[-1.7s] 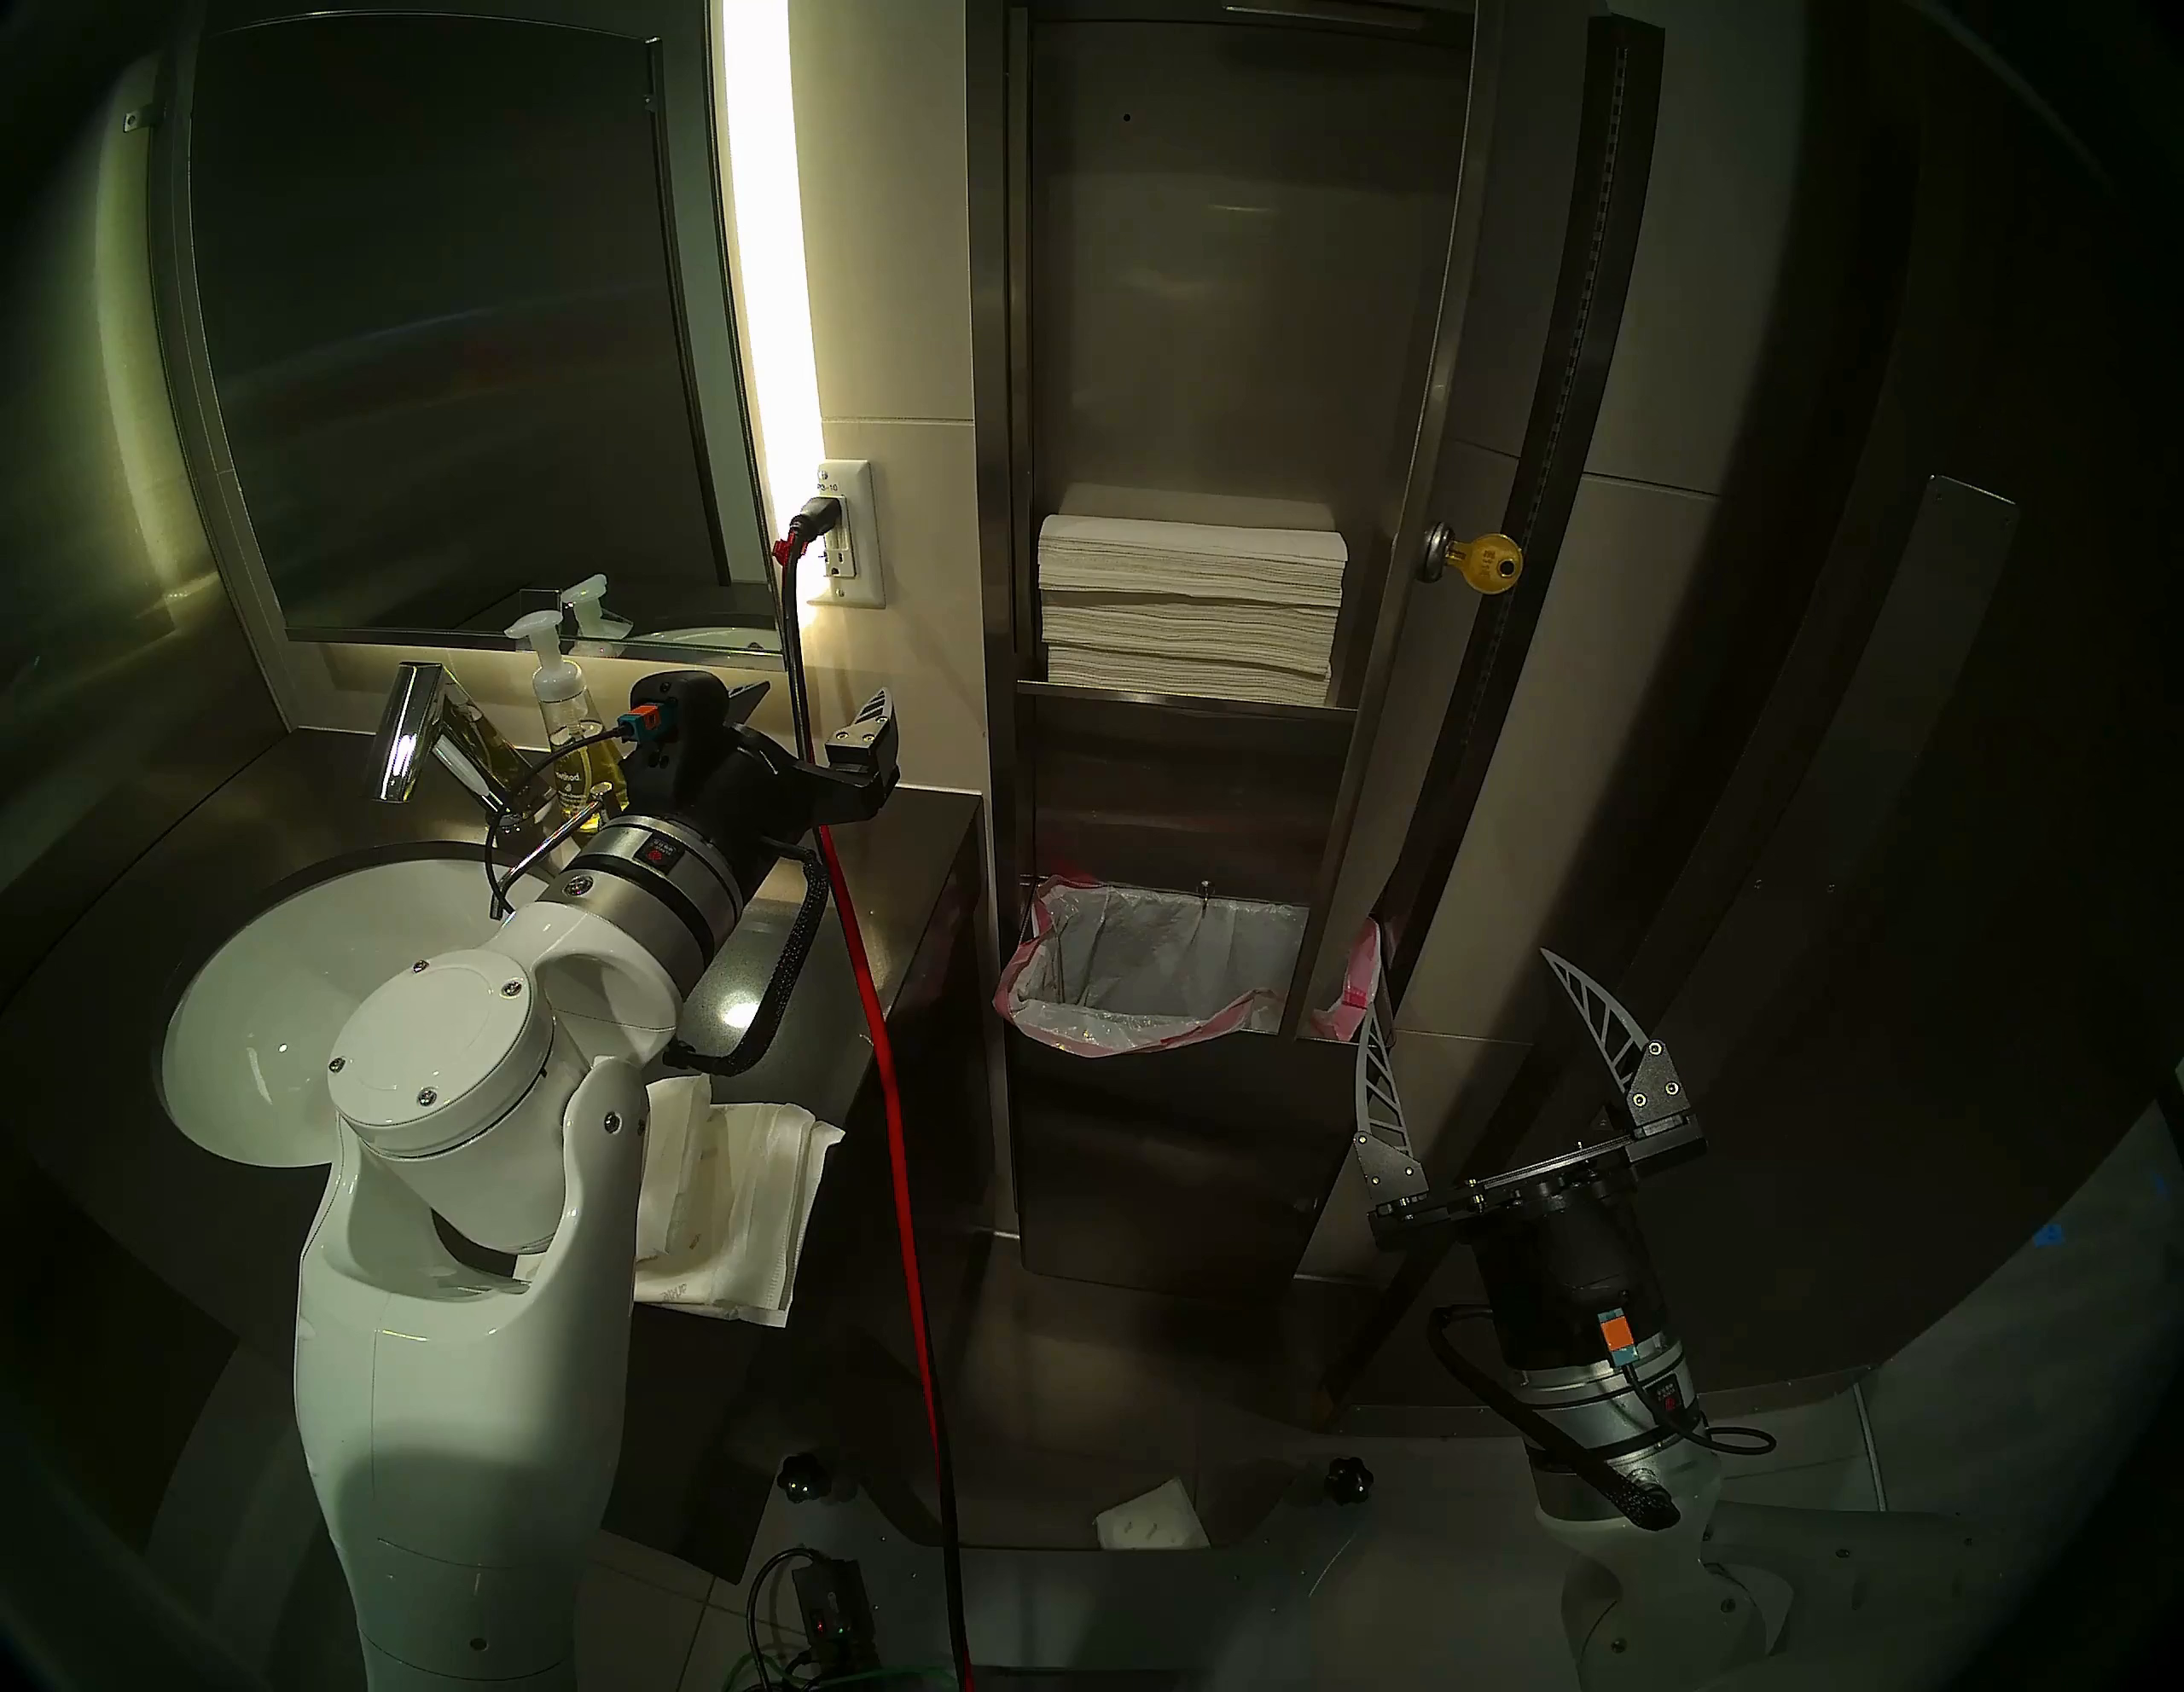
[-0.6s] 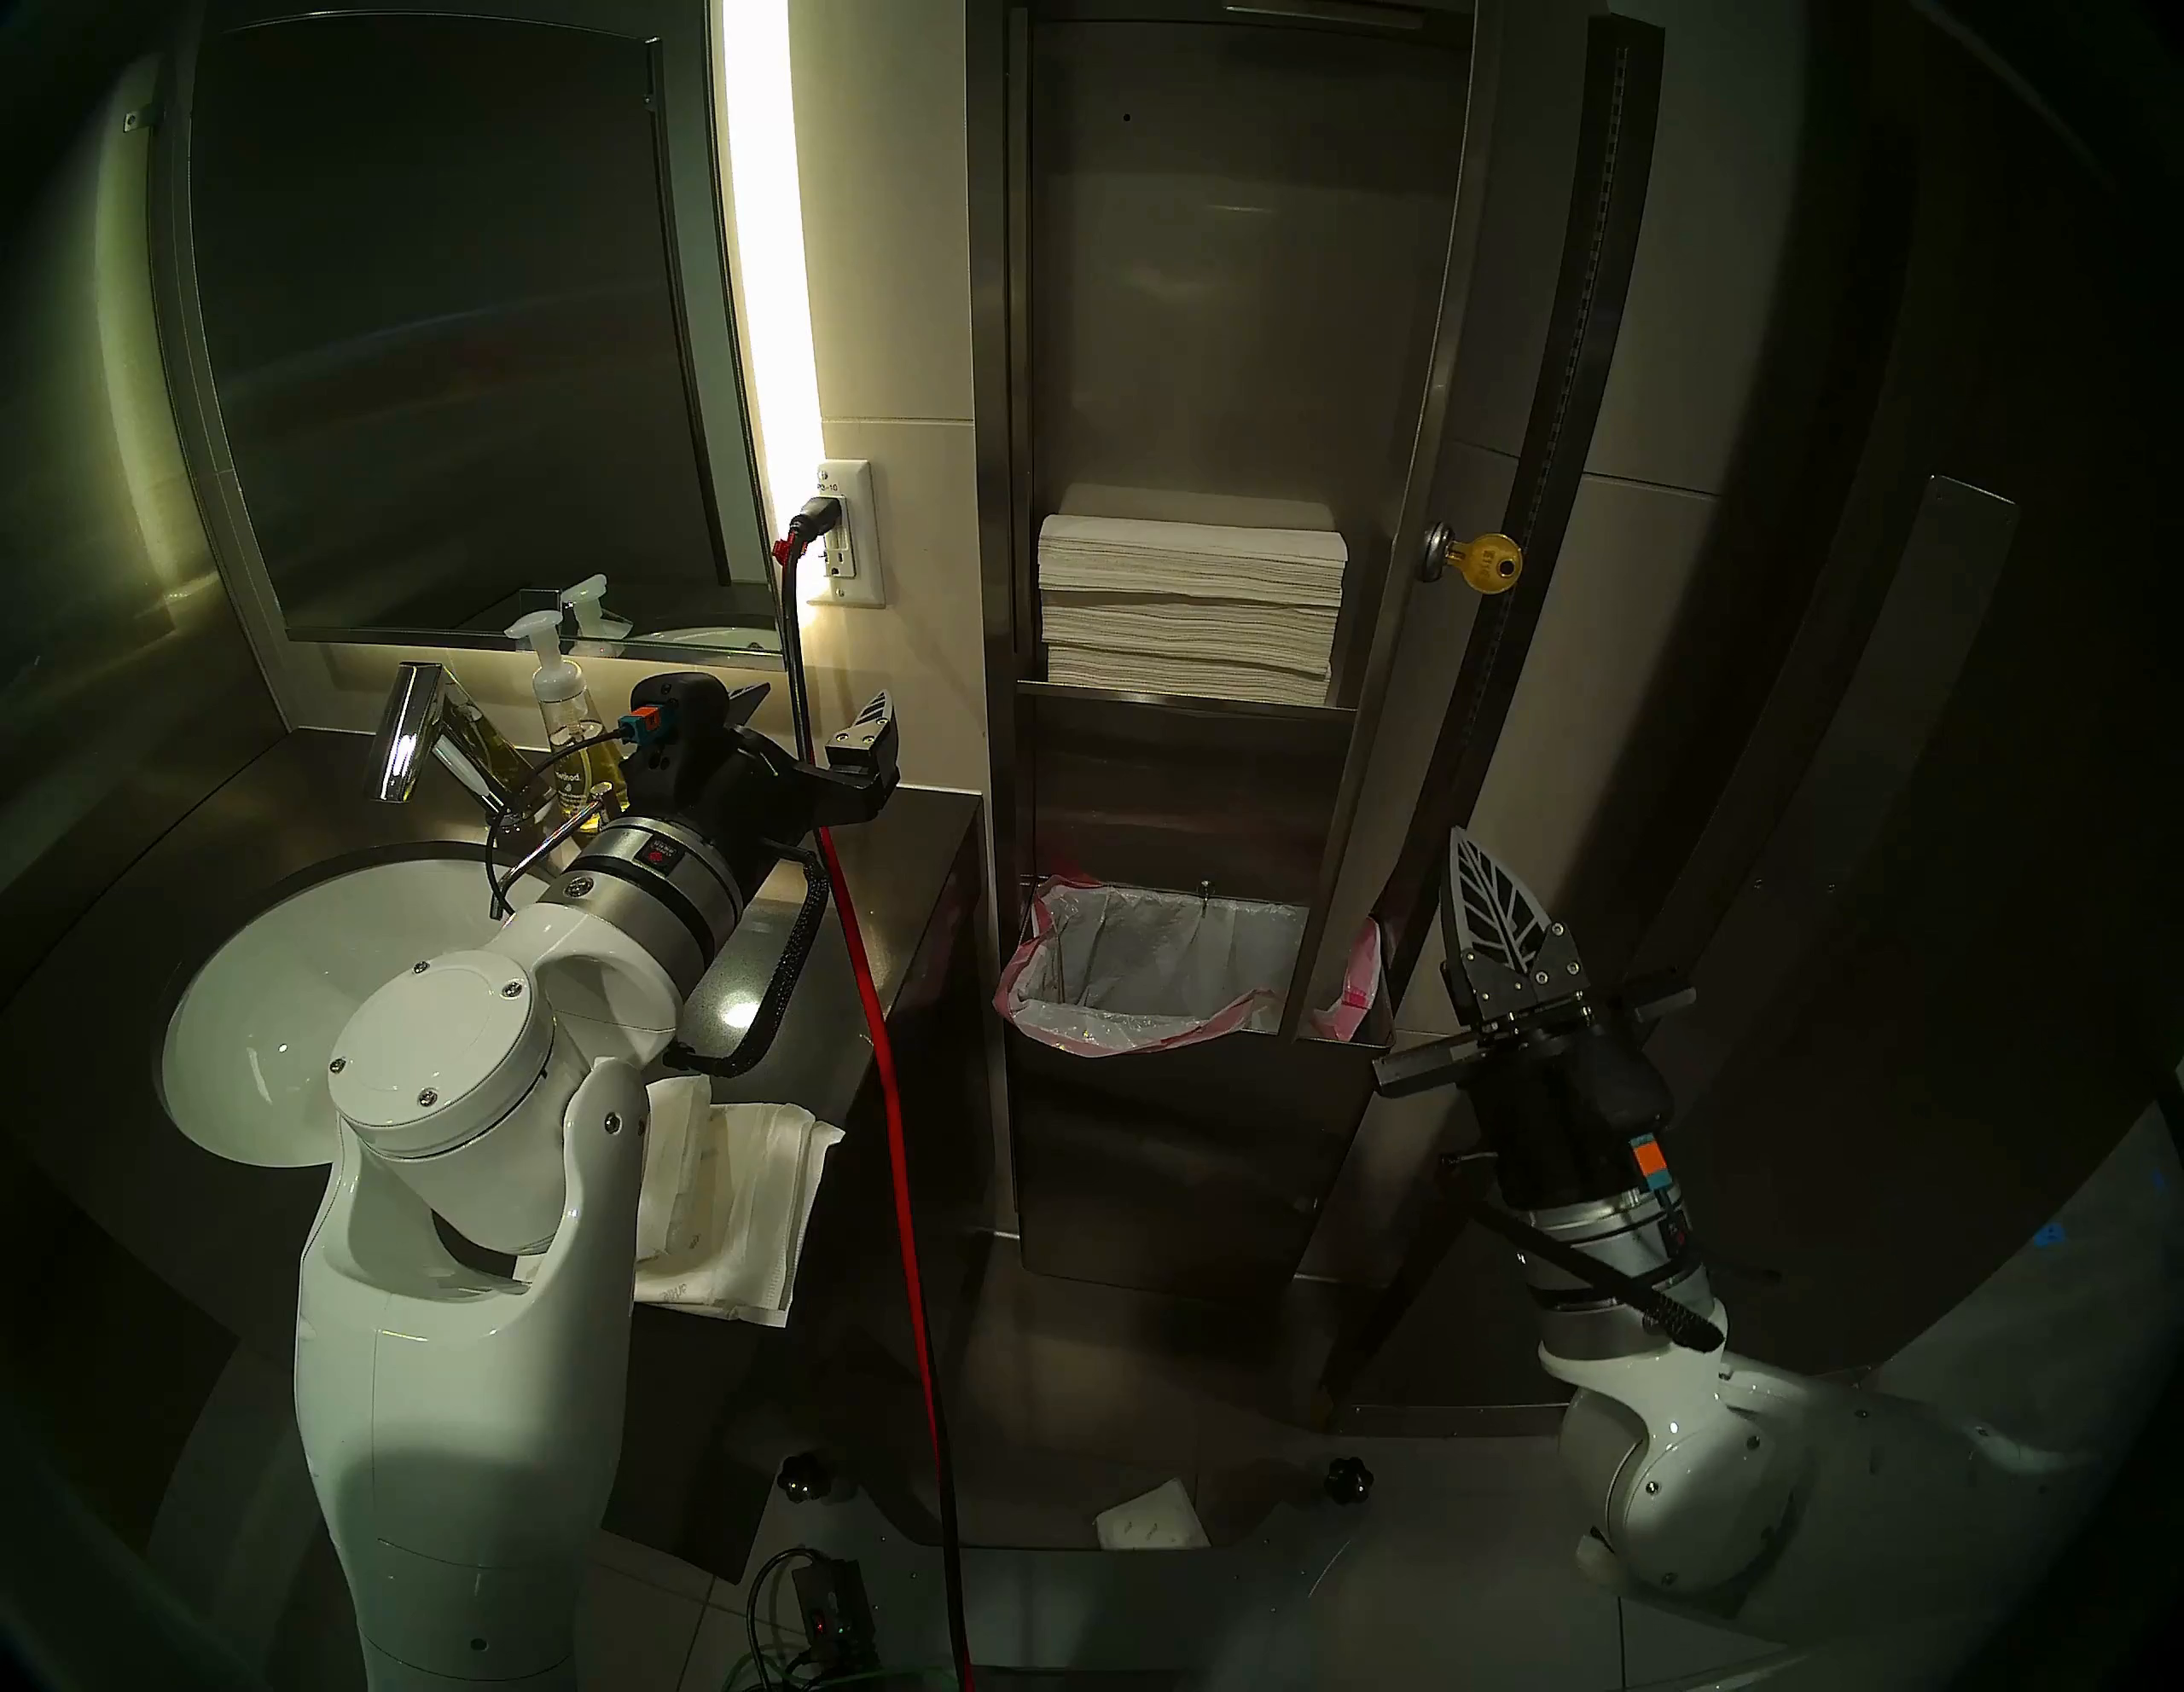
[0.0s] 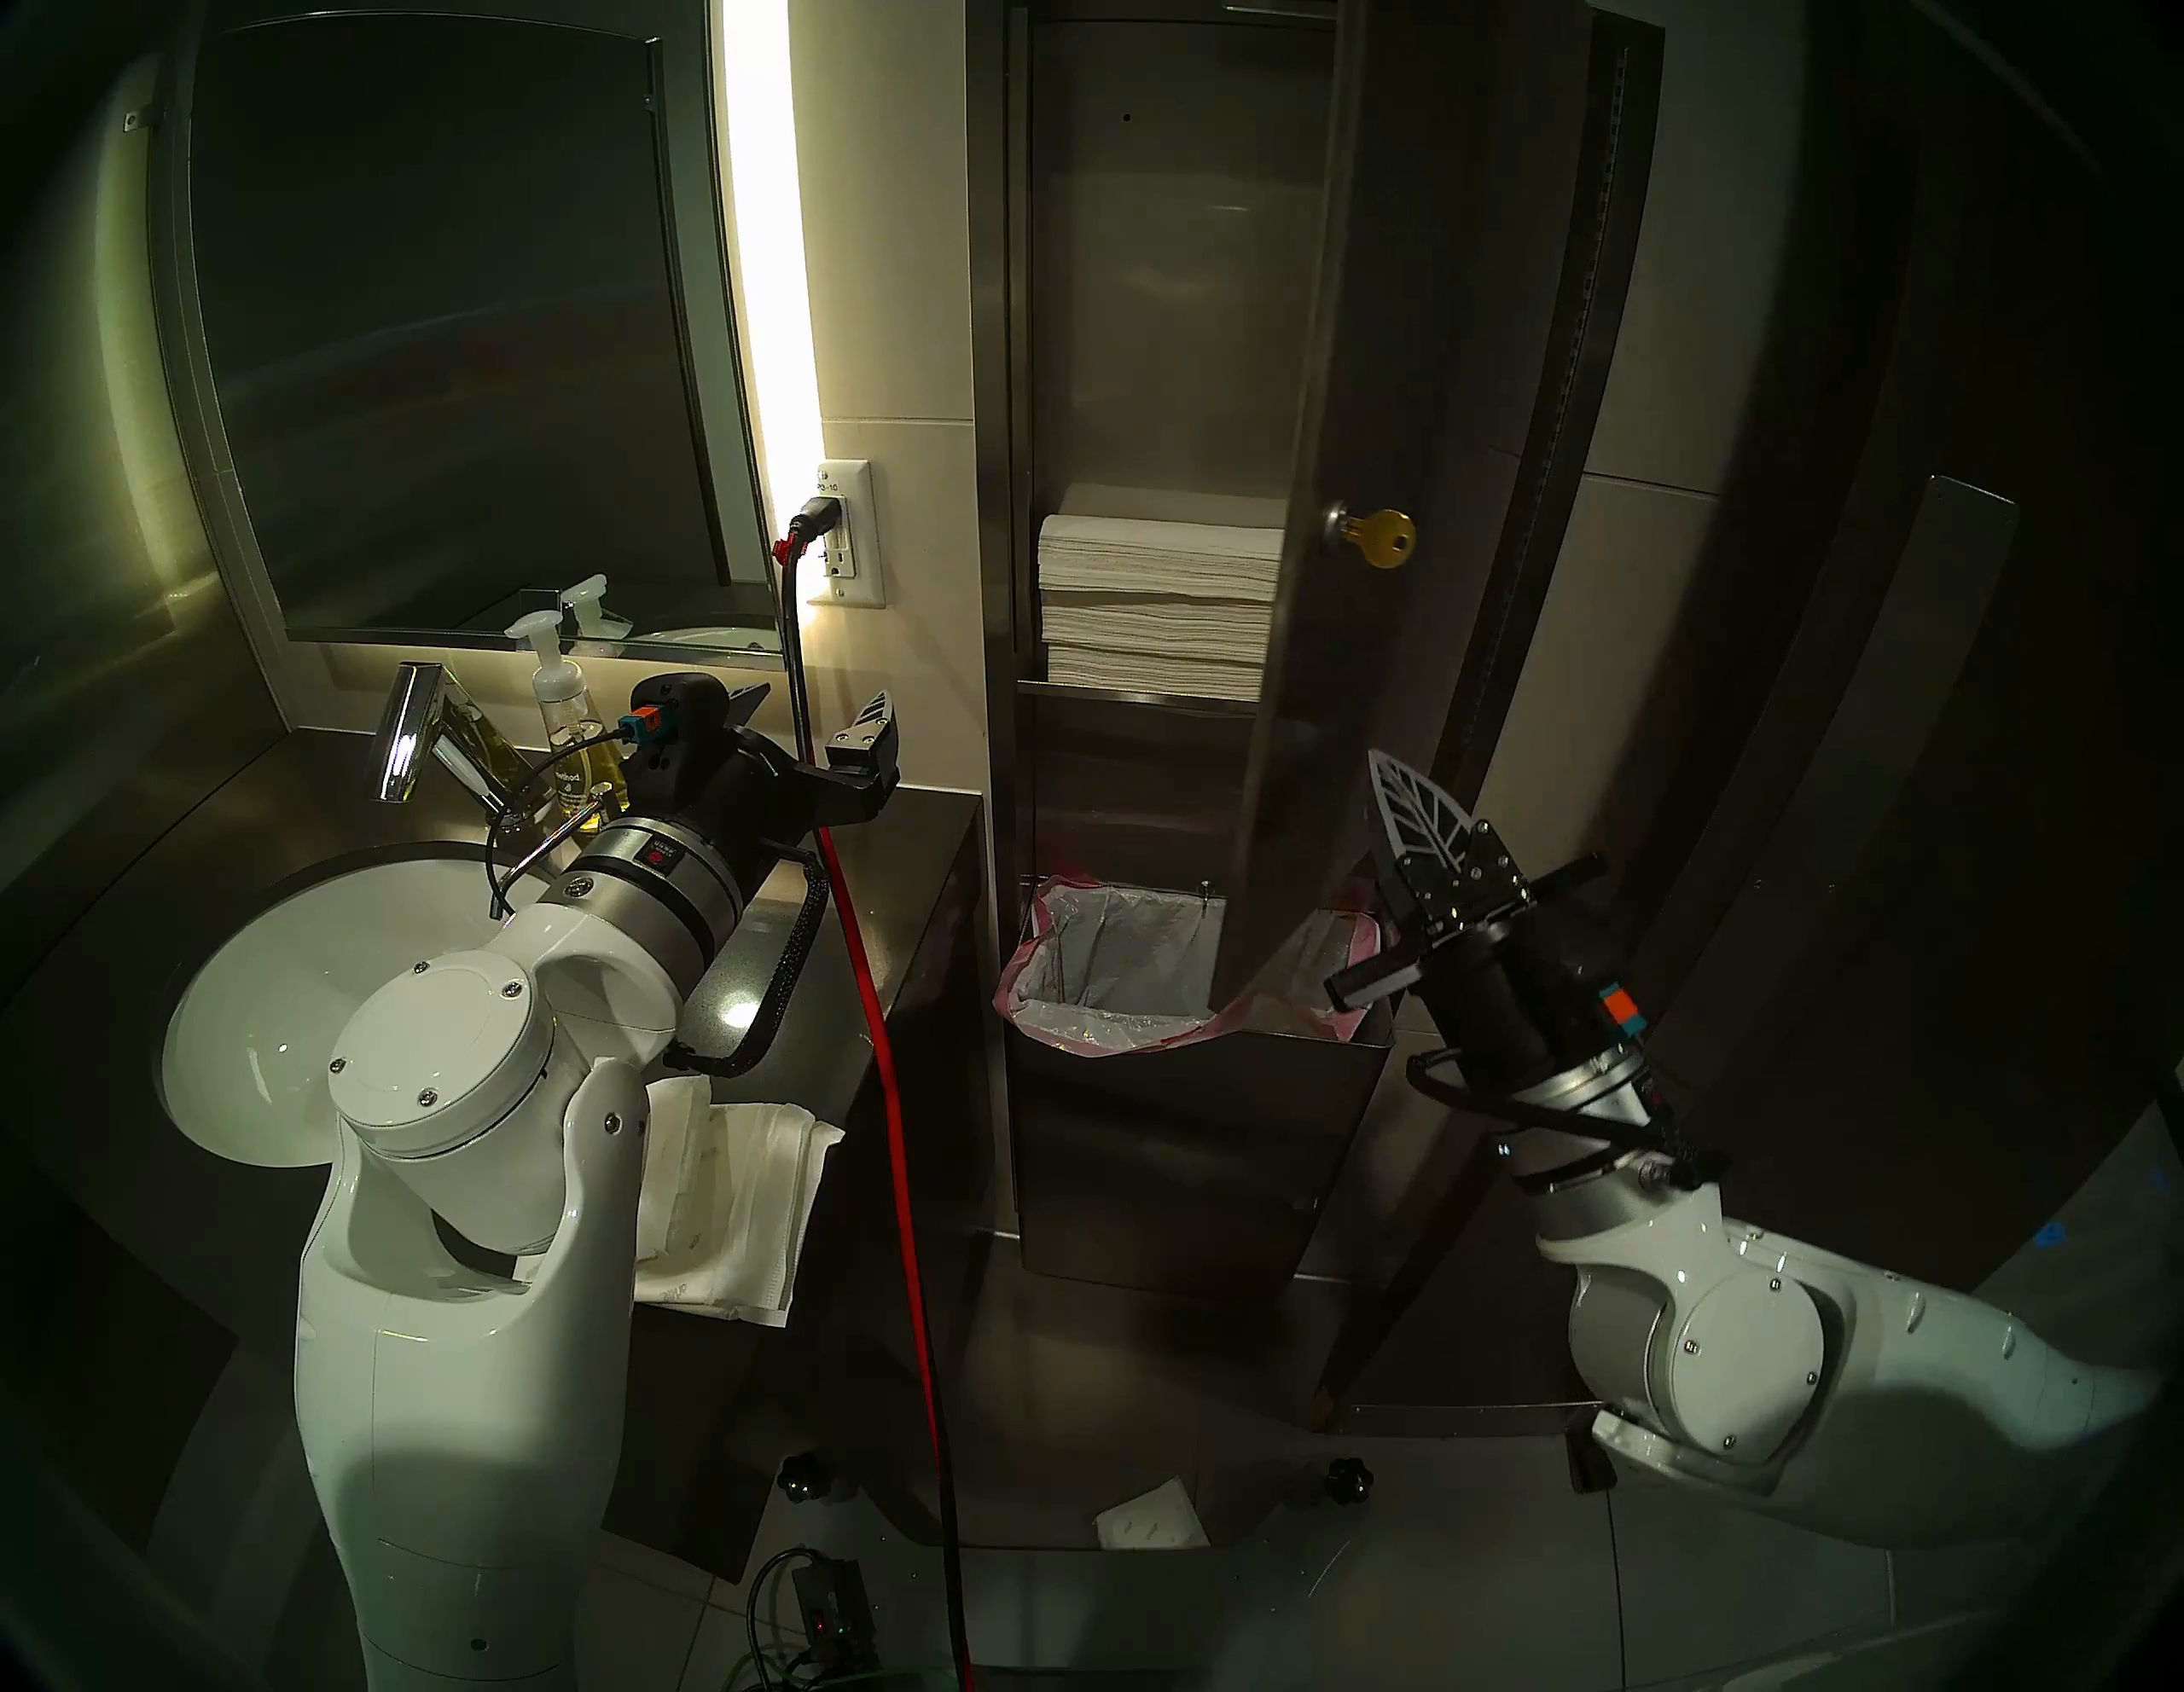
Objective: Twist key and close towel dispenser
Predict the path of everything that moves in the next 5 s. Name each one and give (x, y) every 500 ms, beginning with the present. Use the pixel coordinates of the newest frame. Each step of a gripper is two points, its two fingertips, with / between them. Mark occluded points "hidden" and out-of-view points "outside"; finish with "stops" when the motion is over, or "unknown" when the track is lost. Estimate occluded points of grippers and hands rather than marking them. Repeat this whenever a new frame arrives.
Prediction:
stainless steel dispenser door: (1420, 502) (1368, 484) (1322, 468) (1288, 456) (1279, 449) stops
brass key: (1379, 536) (1268, 508) (1163, 476) (1079, 443) (1052, 426) (1037, 409) (1039, 396) stops
robot's right gripper: (1417, 824)/(1413, 825) (1371, 753)/(1368, 754) (1251, 790)/(1248, 791) (1203, 719)/(1200, 719) (1178, 658)/(1176, 659) (1105, 651)/(1102, 651) (1108, 615)/(1106, 615) (1095, 600)/(1092, 601) (1097, 499)/(992, 543) (1152, 492)/(1027, 538) (1203, 425)/(1061, 438)

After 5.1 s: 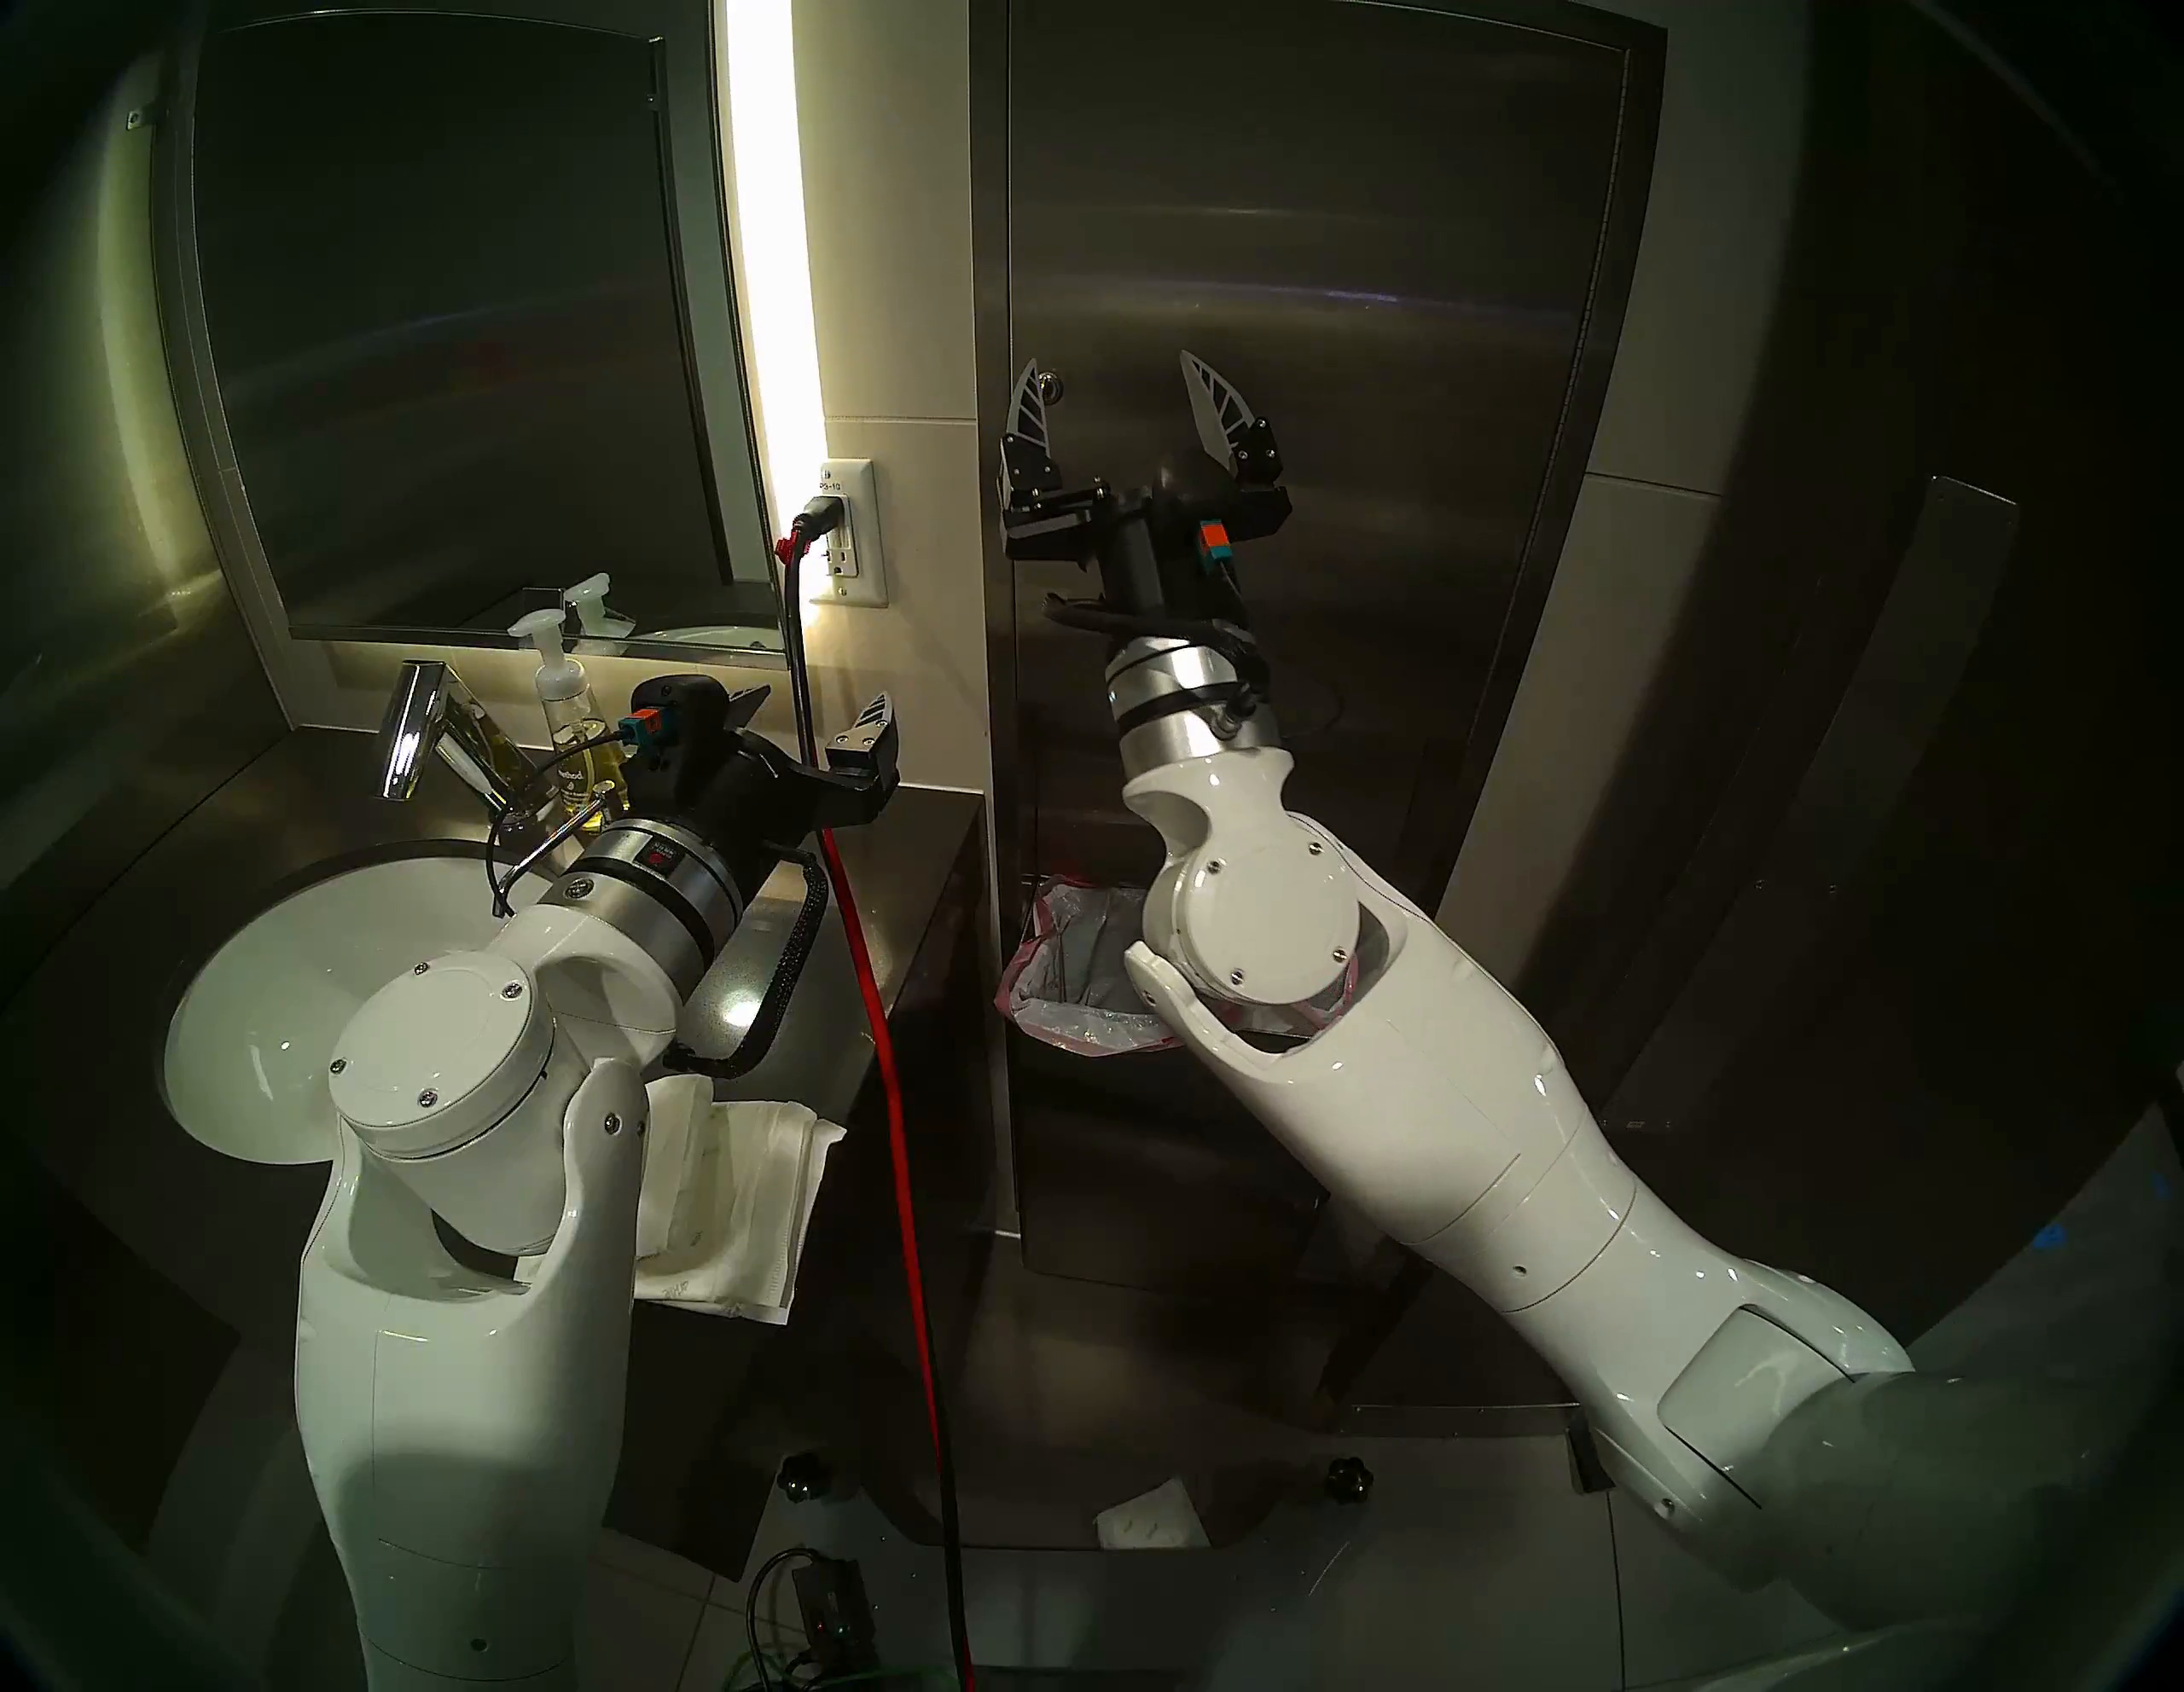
robot's right gripper: (1199, 417)/(1056, 425) (1163, 423)/(1029, 429) (1142, 418)/(1014, 424) (1075, 454)/(1046, 454) (1054, 428)/(1018, 429) (1069, 417)/(1015, 417) (1059, 428)/(1013, 428) (1072, 430)/(1028, 429) (1052, 428)/(1043, 428) (1071, 370)/(1068, 371) (1133, 388)/(1080, 399)

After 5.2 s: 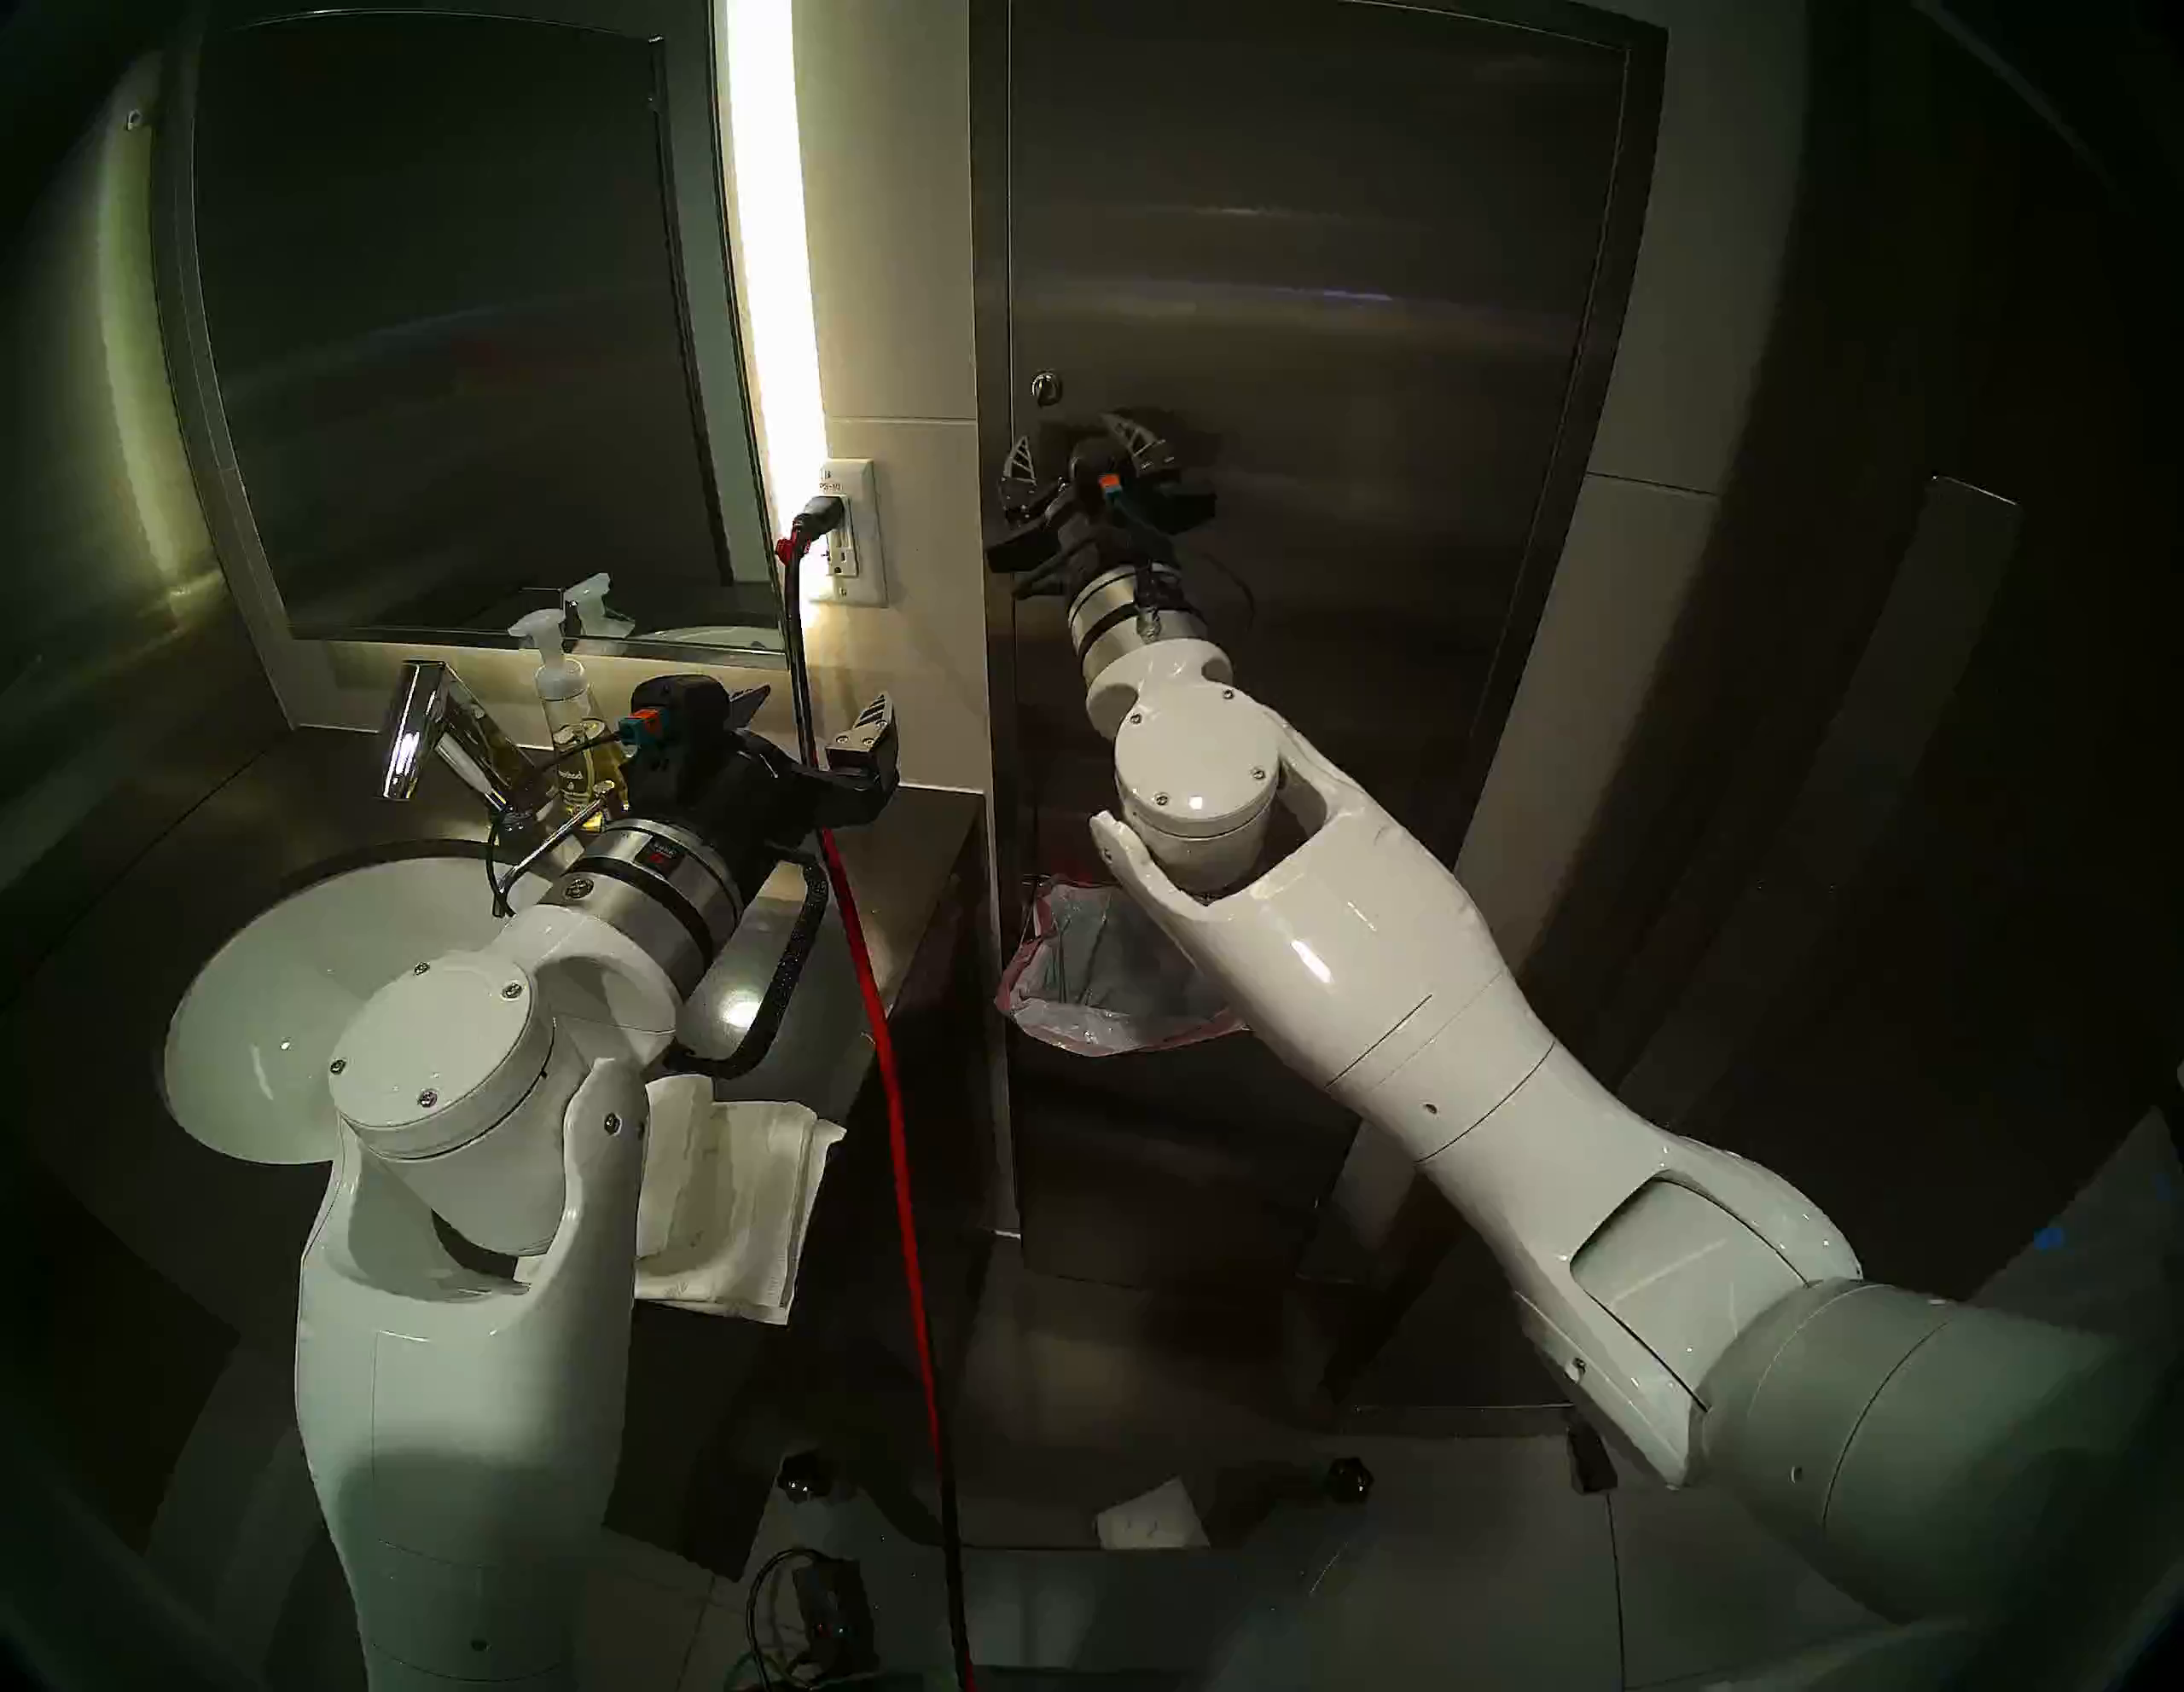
robot's right gripper: (1139, 442)/(1029, 467) (1053, 458)/(1045, 460) (1067, 431)/(1038, 436) (1073, 426)/(1036, 432) (1059, 428)/(1049, 430) (1055, 429)/(1052, 430) (1046, 426)/(1044, 428) (1049, 421)/(1046, 423) (1066, 439)/(1065, 442) (1094, 398)/(1092, 402) (1114, 370)/(1043, 461)

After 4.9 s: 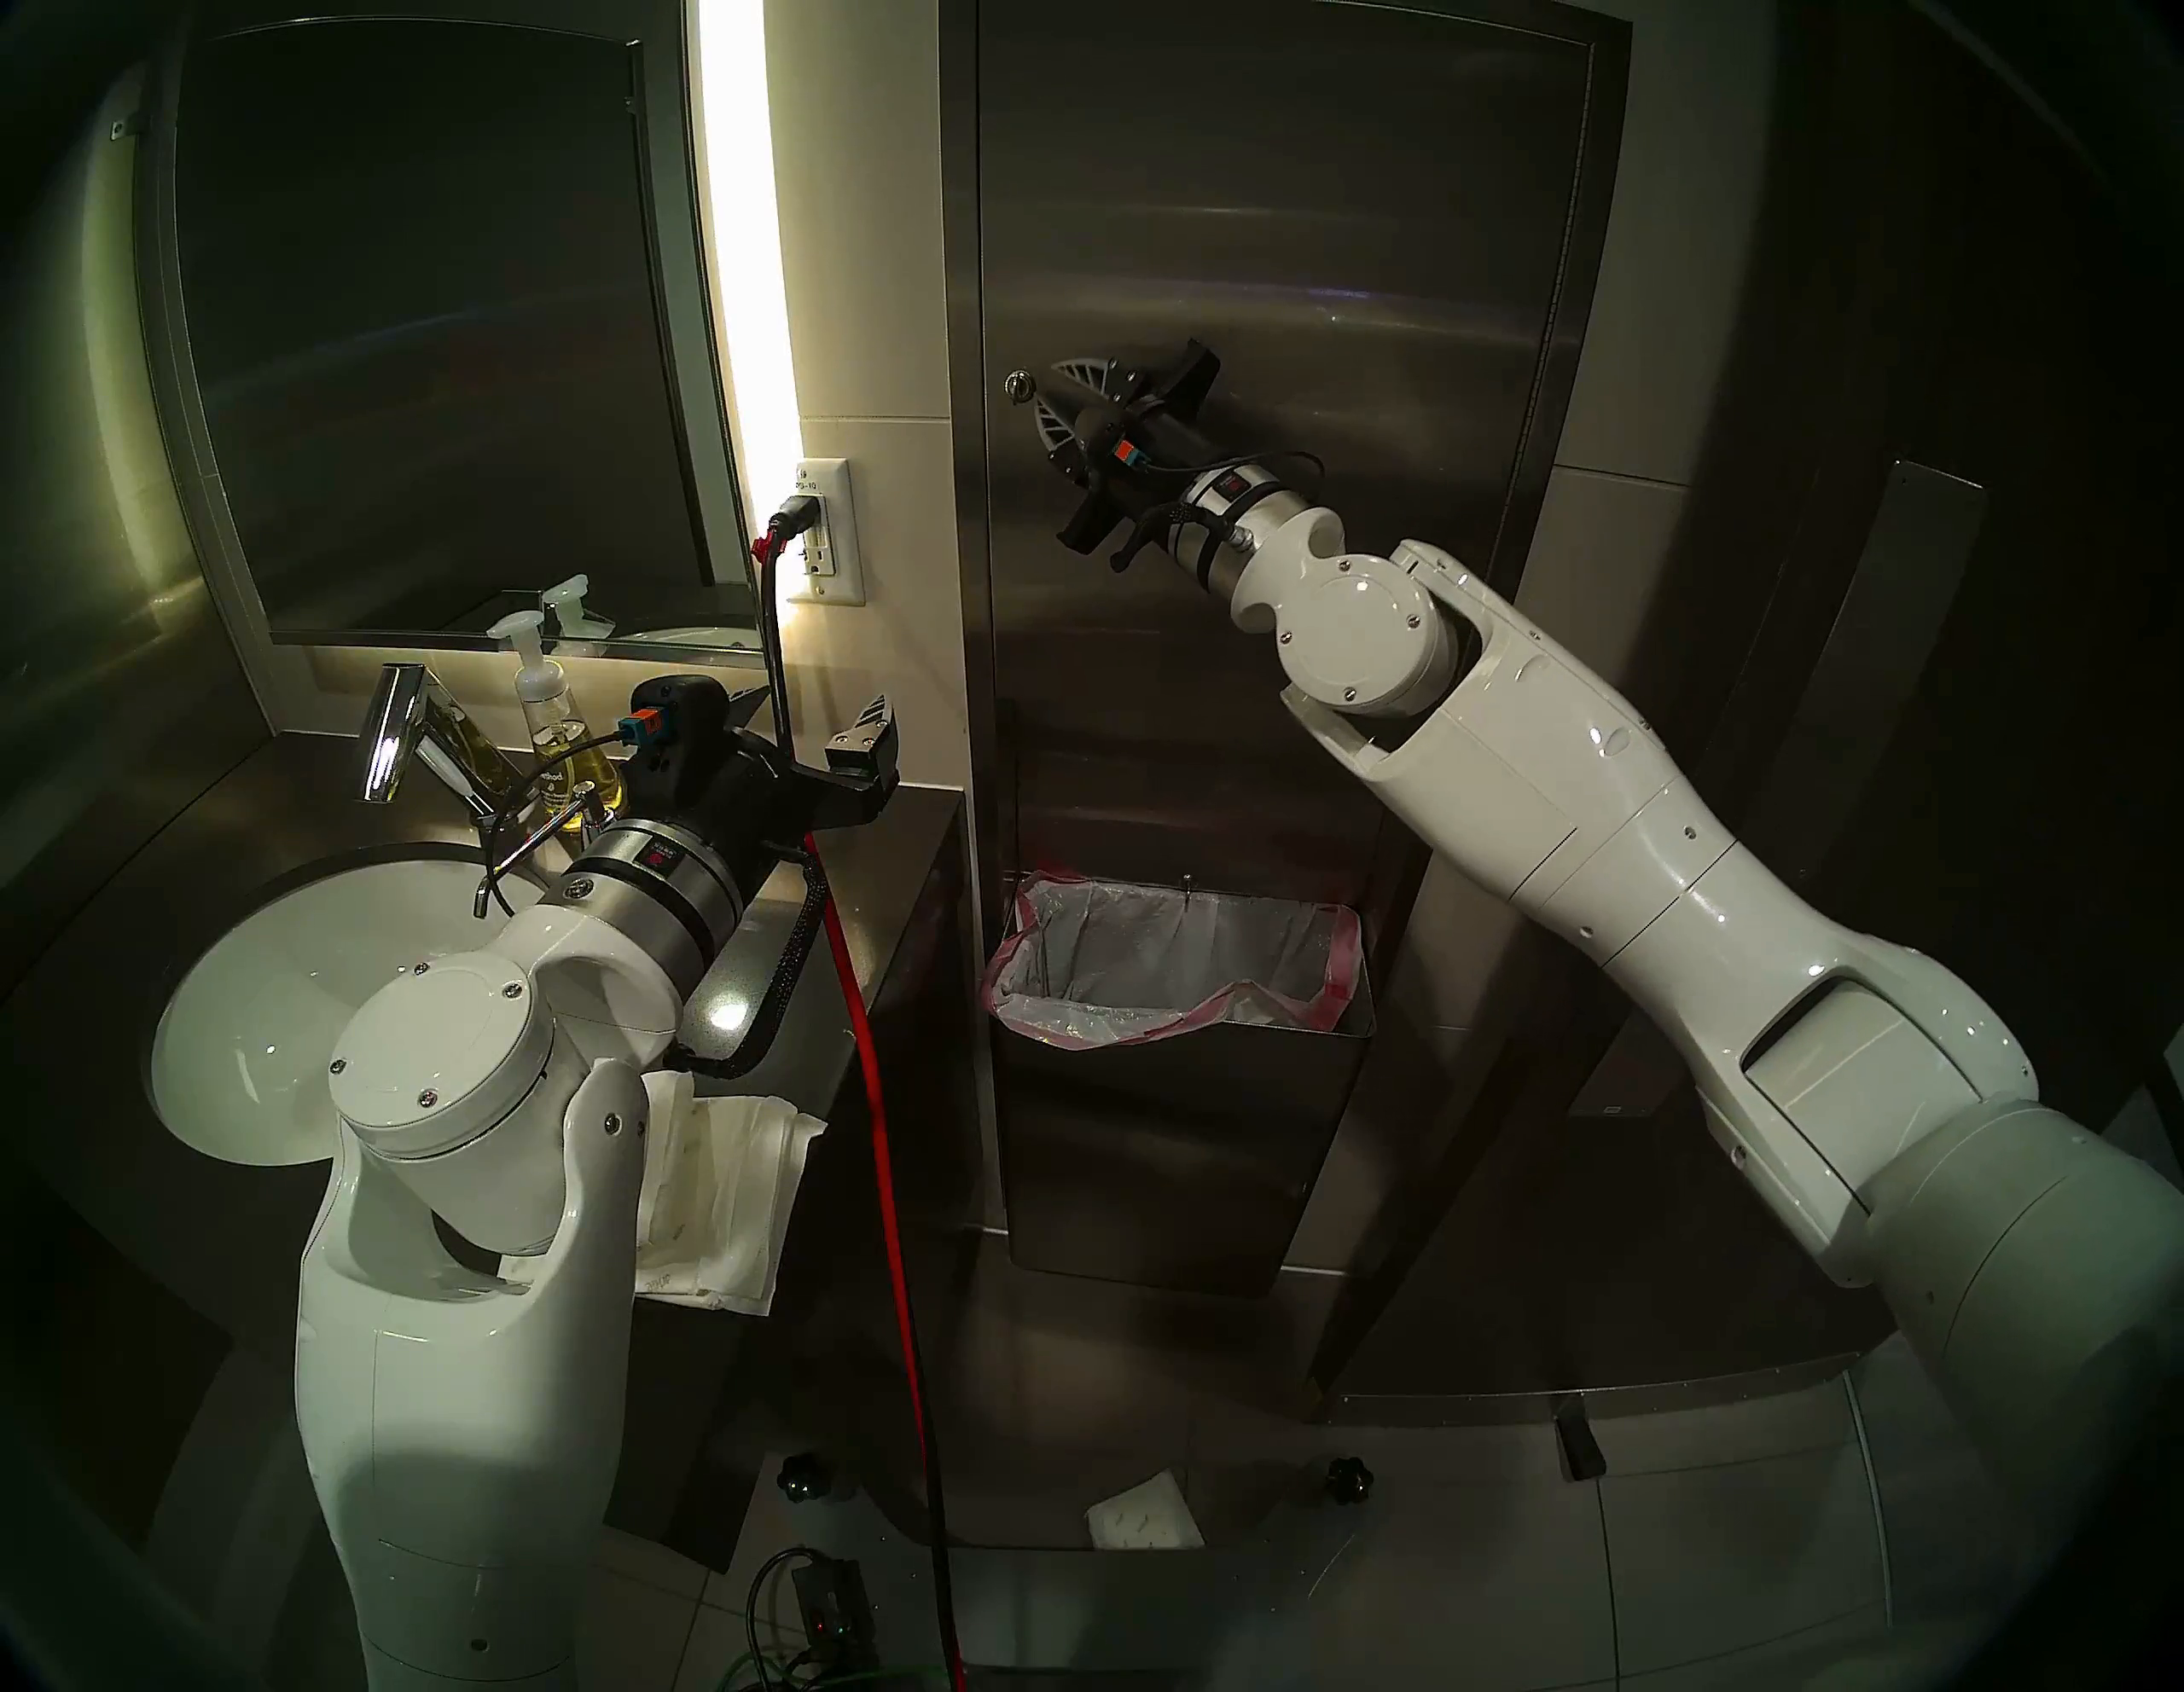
robot's right gripper: (1117, 356)/(1049, 455) (1050, 476)/(1037, 488) (1052, 429)/(1000, 463) (1044, 419)/(1007, 440) (1049, 413)/(1008, 436) (1034, 403)/(1007, 417) (1049, 410)/(1006, 434) (1051, 415)/(1019, 432) (1038, 419)/(1036, 420) (1048, 408)/(1046, 410) (1098, 373)/(1096, 376)

